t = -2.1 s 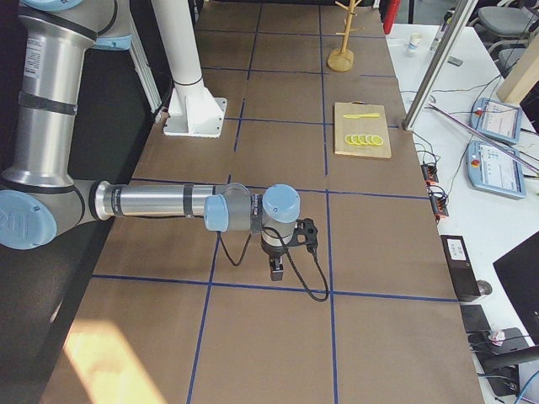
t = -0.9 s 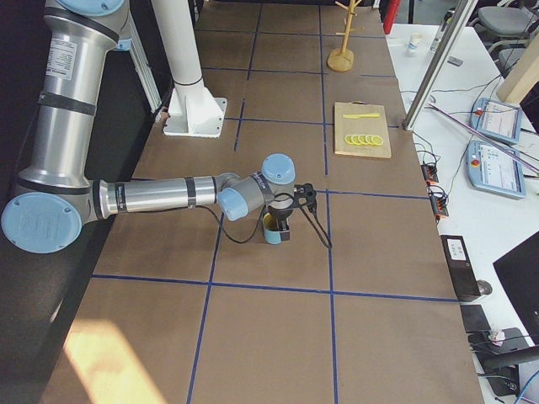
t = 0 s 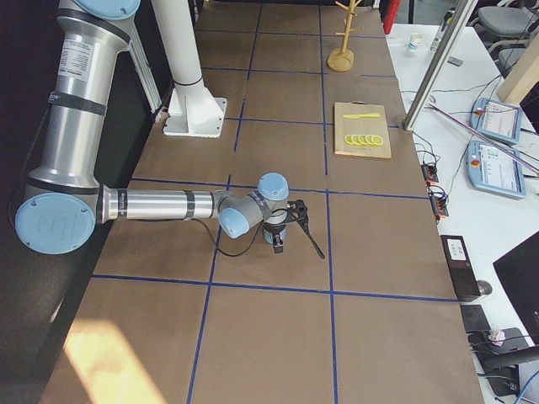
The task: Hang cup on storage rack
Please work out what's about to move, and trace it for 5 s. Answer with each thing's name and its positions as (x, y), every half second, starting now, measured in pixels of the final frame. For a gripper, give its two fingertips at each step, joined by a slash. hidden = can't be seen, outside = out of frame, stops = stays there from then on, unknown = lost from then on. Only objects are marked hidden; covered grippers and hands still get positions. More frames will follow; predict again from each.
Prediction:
blue cup with yellow inside: (273, 229) (280, 200) (287, 171) (294, 142) (291, 128) (286, 117) (285, 113) stops
robot's right gripper: (273, 229)/(278, 250) (274, 235)/(275, 239) (281, 207)/(281, 208) (297, 153)/(298, 153) (296, 118)/(296, 118) (287, 115)/(287, 115) (287, 119)/(287, 120) (285, 108)/(287, 116) (291, 93)/(293, 107) (315, 125)/(322, 140) (315, 188)/(327, 208)

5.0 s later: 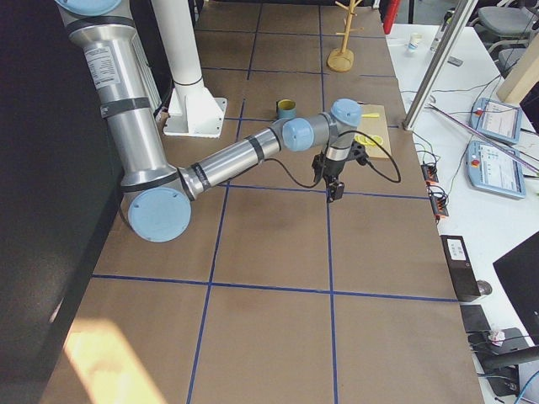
robot's left gripper: outside outside outside outside (304, 7)/(295, 12) (305, 36)/(294, 41) (295, 70)/(281, 76) (279, 99)/(265, 105) (281, 106)/(266, 112) (283, 109)/(270, 115) (281, 112)/(273, 116)
robot's right gripper: (316, 184)/(328, 204) (283, 250)/(292, 276) (270, 260)/(274, 288) (276, 253)/(280, 281) (280, 250)/(285, 278) stops

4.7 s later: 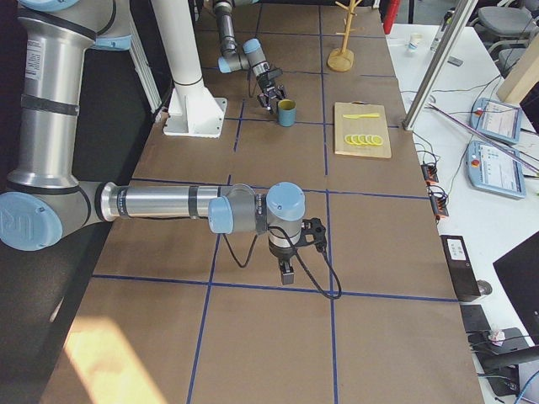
blue cup with yellow inside: (286, 113) (288, 109) (294, 101) (310, 80) (326, 60) (346, 37) (369, 12) (367, 8) (362, 9) (360, 13) (357, 18)
robot's left gripper: (282, 110)/(270, 116) (279, 112)/(276, 114) (282, 104)/(278, 105) (287, 91)/(285, 91) (306, 72)/(306, 70) (336, 35)/(338, 31) (359, 13)/(361, 9) (360, 7)/(362, 3) (352, 10)/(354, 6) (348, 14)/(349, 10) (346, 17)/(349, 9)

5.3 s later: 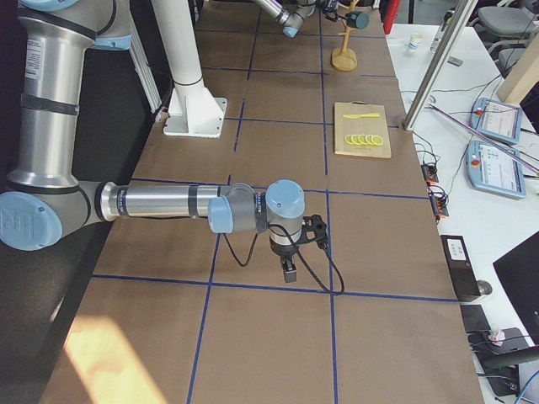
robot's left gripper: (343, 20)/(349, 5) (339, 19)/(347, 0) (323, 13)/outside (303, 12)/outside (303, 13)/(299, 7) outside/(312, 4) outside outside outside/(295, 4) (287, 5)/(287, 10) (285, 7)/(285, 12)

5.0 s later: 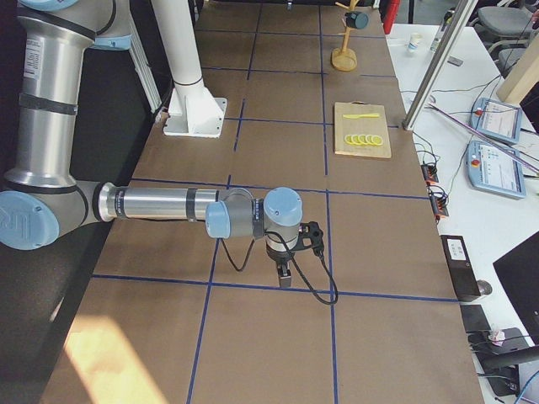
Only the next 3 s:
robot's left gripper: (285, 7)/(285, 12) (286, 5)/(286, 10) outside/(285, 5) outside outside outside outside

